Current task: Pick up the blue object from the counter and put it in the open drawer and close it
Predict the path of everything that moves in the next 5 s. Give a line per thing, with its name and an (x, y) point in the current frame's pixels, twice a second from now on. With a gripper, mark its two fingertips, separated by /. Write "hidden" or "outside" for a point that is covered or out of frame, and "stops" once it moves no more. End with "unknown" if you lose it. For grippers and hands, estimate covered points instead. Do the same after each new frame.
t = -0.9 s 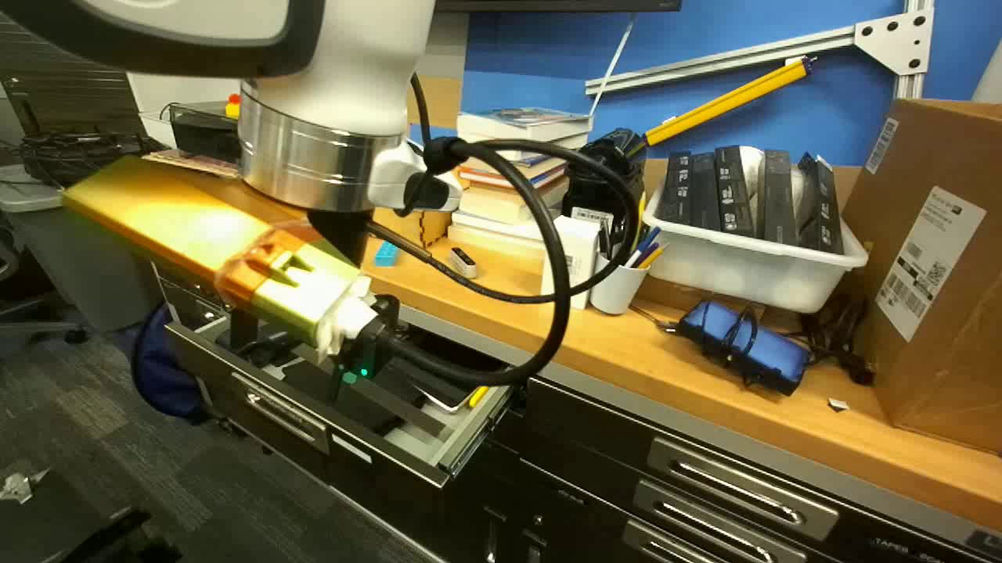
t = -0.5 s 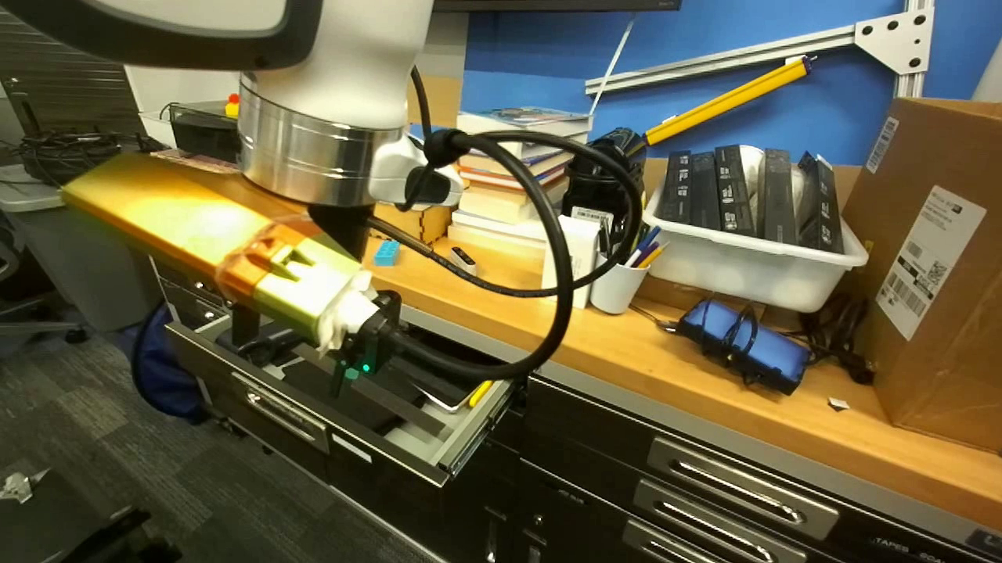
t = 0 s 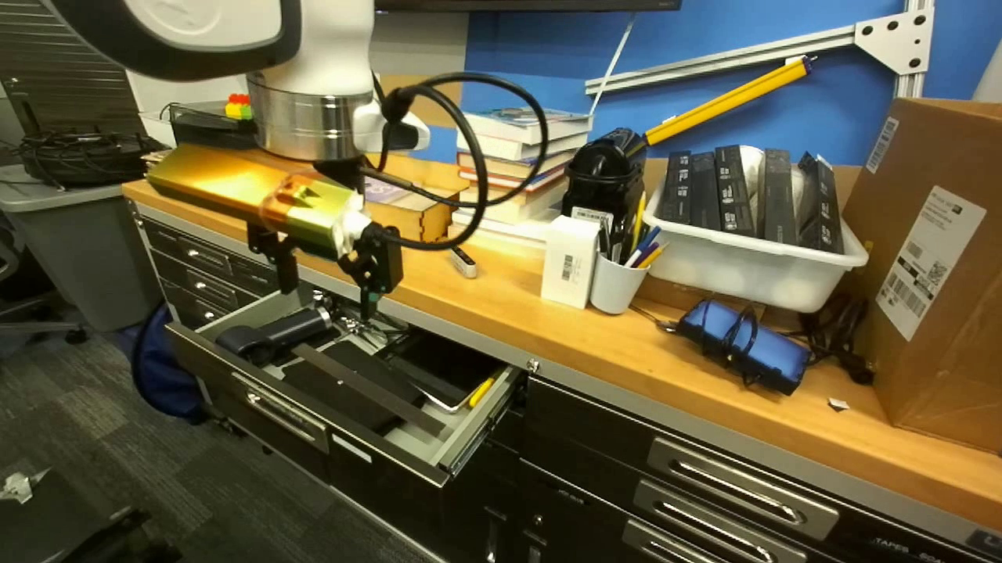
blue toy block: (387, 253) (387, 253) (387, 253) (386, 254) (384, 255) (368, 276) (336, 352) (324, 383) (312, 394) hidden hidden
gripper: (367, 316)/(293, 294) (359, 271)/(303, 266) (384, 255)/(338, 256) (395, 252)/(354, 253) (397, 253)/(375, 254) (383, 272)/(365, 273) (343, 365)/(323, 362) (343, 381)/(305, 374) (341, 423)/(288, 410) (316, 467)/(260, 450) (336, 457)/(292, 441)

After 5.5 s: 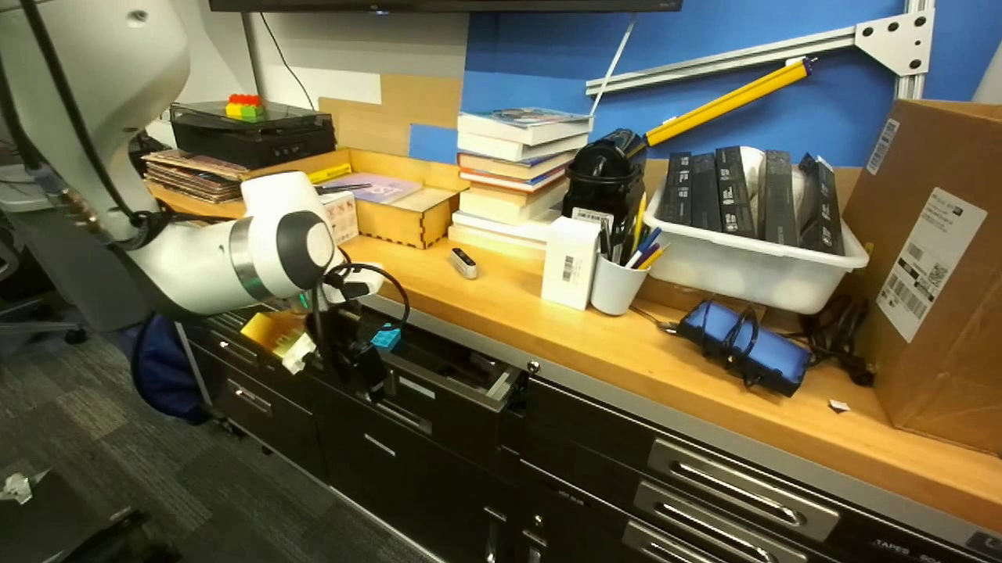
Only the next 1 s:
gripper: (376, 398)/(347, 381) (398, 357)/(373, 342) (380, 364)/(351, 350)

